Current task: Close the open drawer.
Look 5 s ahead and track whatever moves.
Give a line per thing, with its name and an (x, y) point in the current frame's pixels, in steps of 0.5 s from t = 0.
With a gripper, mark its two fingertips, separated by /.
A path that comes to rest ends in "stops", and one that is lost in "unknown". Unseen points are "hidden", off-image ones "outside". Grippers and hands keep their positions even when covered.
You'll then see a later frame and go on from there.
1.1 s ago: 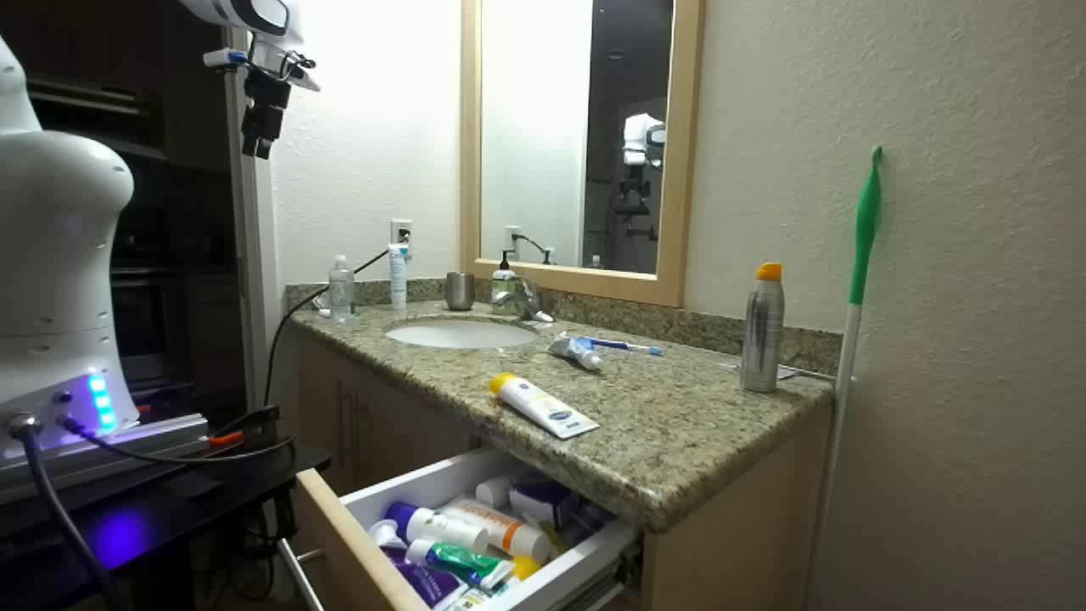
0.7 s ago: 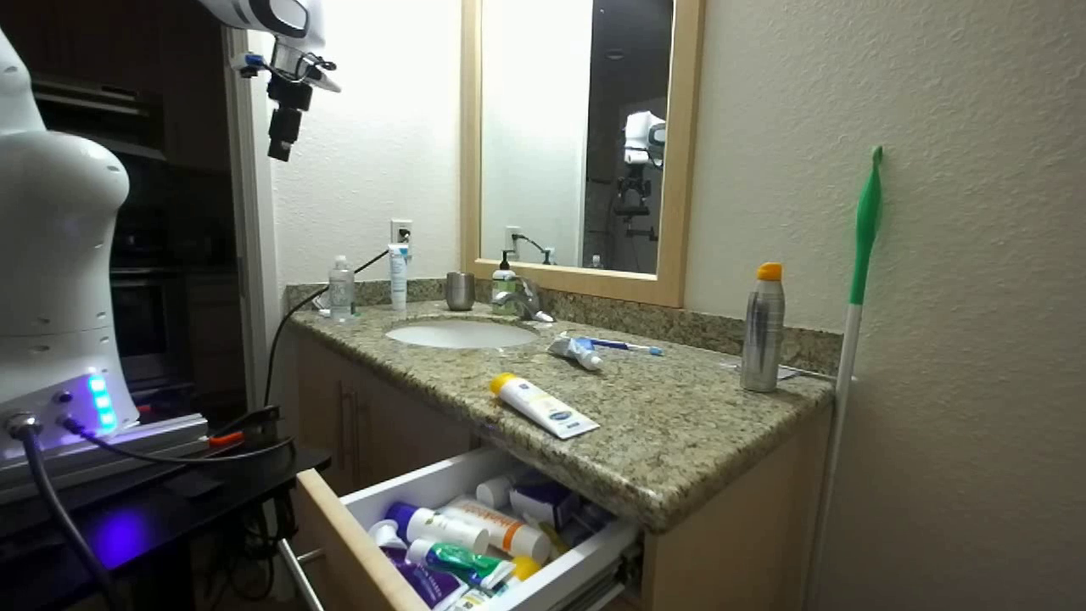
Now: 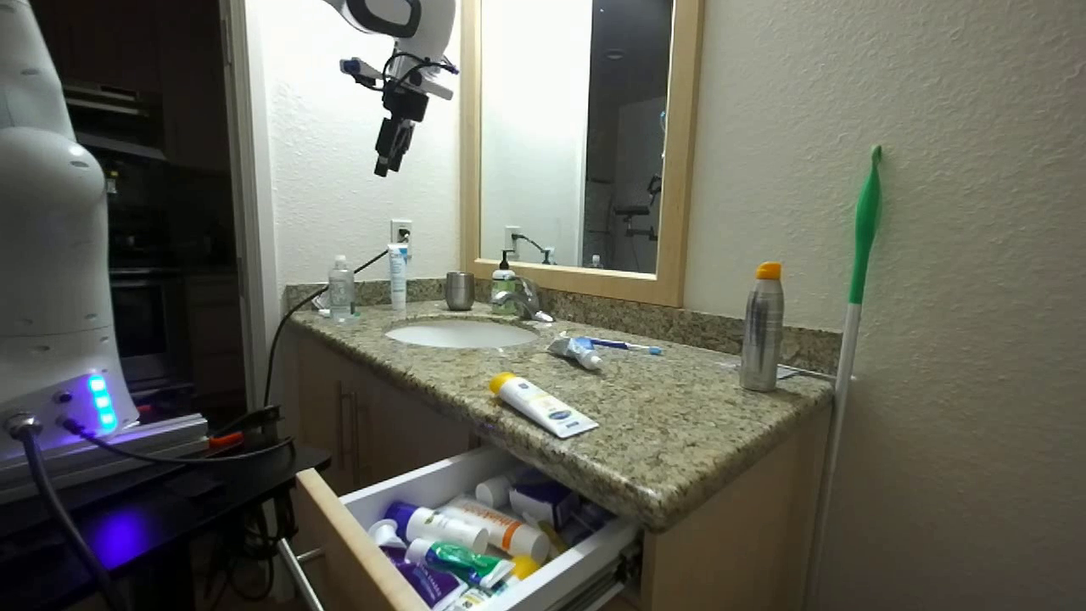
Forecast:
gripper: (384, 177)/(395, 171) (394, 163)/(409, 155) (424, 185)/(448, 179) (417, 179)/(456, 181) (354, 169)/(416, 204) (336, 176)/(402, 222) (289, 192)/(370, 256) (125, 270)/(253, 363) (135, 469)/(261, 515) (197, 501)/(309, 529) (208, 526)/(315, 567)

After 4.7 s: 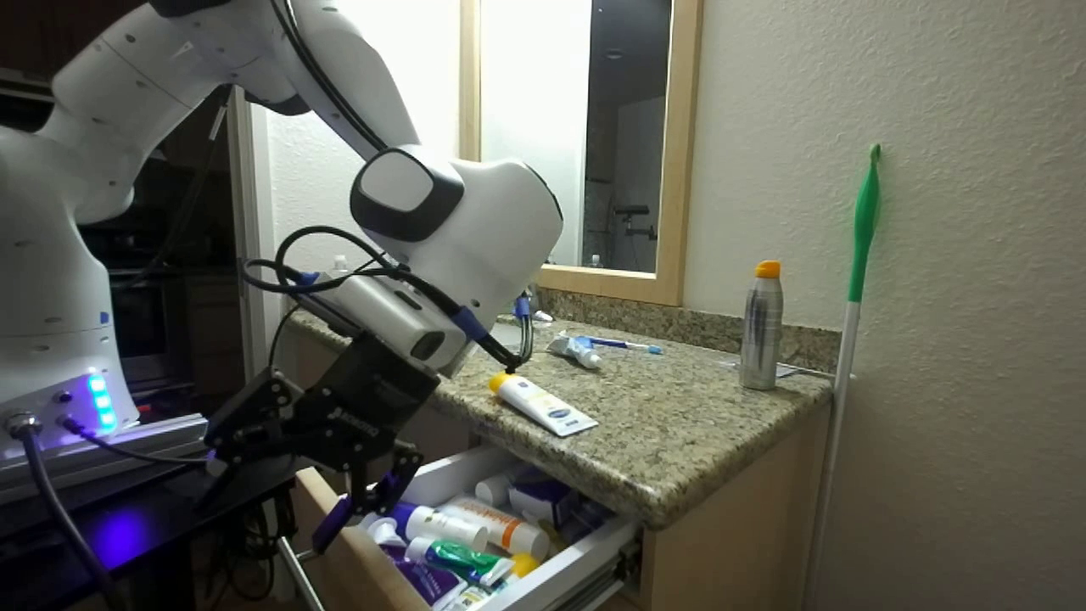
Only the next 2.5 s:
wooden drawer with metal handle: (462, 541) (465, 540) (482, 537) (519, 528) (546, 519) (555, 516)
gripper: (200, 511)/(310, 546) (211, 528)/(317, 568) (267, 535)/(368, 558) (365, 542)/(457, 531) (390, 530)/(466, 519) (276, 541)/(387, 533)

